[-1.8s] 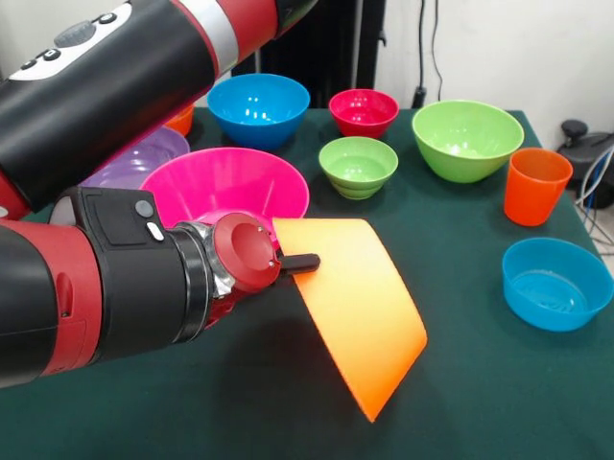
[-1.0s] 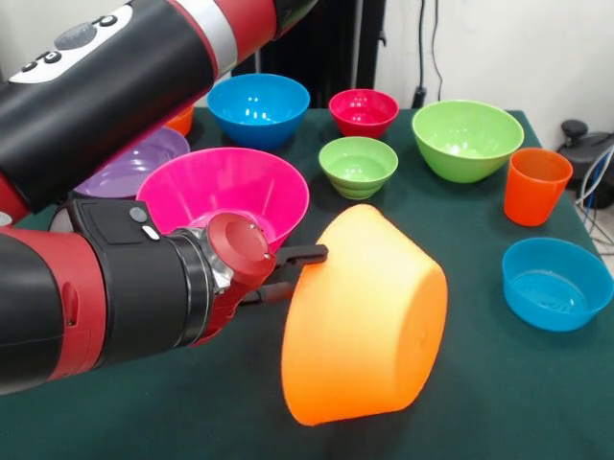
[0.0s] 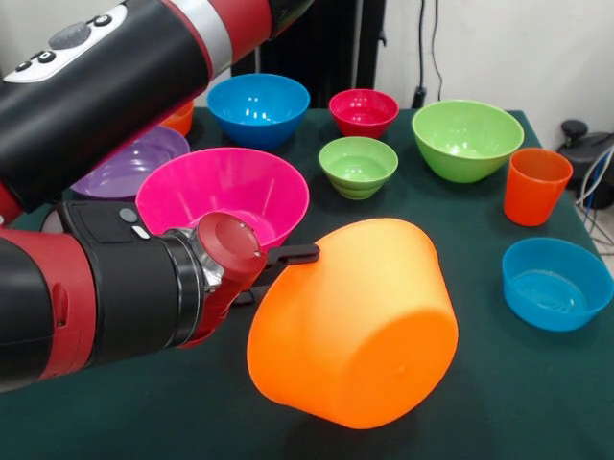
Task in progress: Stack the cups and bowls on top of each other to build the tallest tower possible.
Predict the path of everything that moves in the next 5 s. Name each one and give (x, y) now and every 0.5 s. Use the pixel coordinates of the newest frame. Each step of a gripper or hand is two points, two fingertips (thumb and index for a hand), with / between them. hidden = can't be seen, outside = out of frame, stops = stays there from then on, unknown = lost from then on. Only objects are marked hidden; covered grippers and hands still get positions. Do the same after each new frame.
large orange bowl: (354, 324) (354, 324) (355, 308) (353, 301) stops
gripper: (314, 257)/(290, 286) (314, 258)/(289, 286) (313, 257)/(288, 285) (293, 258)/(293, 258) (288, 257)/(288, 257) (289, 257)/(289, 257) (288, 257)/(288, 257) (283, 257)/(283, 257) (281, 258)/(281, 258) (280, 259)/(280, 259) (276, 264)/(276, 264)

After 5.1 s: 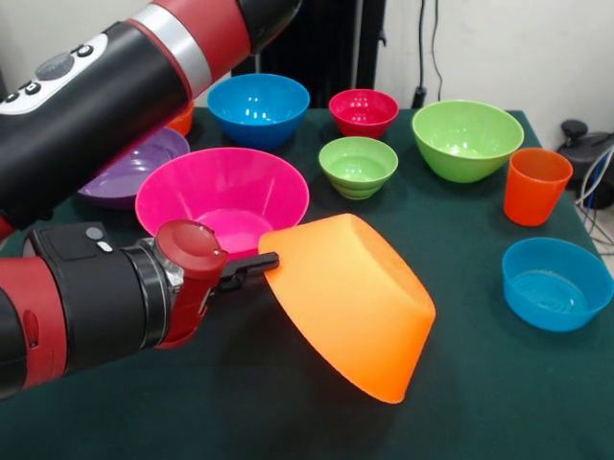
large orange bowl: (348, 303) (341, 322) (340, 326) (341, 336) (347, 377) (348, 412) stops
gripper: (276, 264)/(276, 264) (291, 266)/(276, 294) (293, 277)/(279, 305) (297, 288)/(283, 317) (297, 333)/(280, 371) outside outside outside outside (303, 392)/(273, 443) (319, 284)/(282, 328)

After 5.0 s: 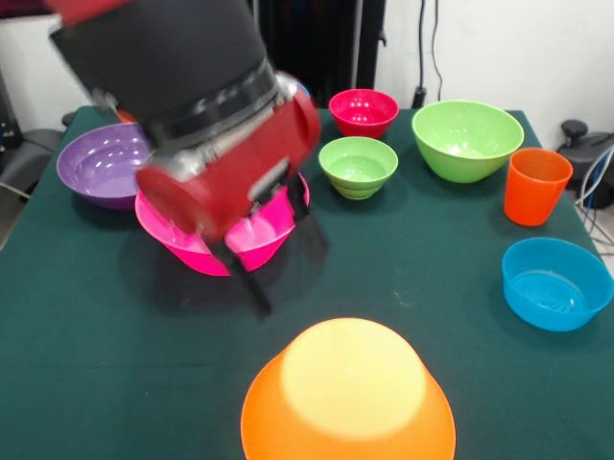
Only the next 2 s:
human hand: outside outside outside (453, 458)/(441, 412) (123, 316)/(140, 369)
gripper: (321, 270)/(284, 313) (314, 213)/(276, 246) (300, 217)/(261, 242) (299, 225)/(261, 249) (309, 232)/(272, 257)

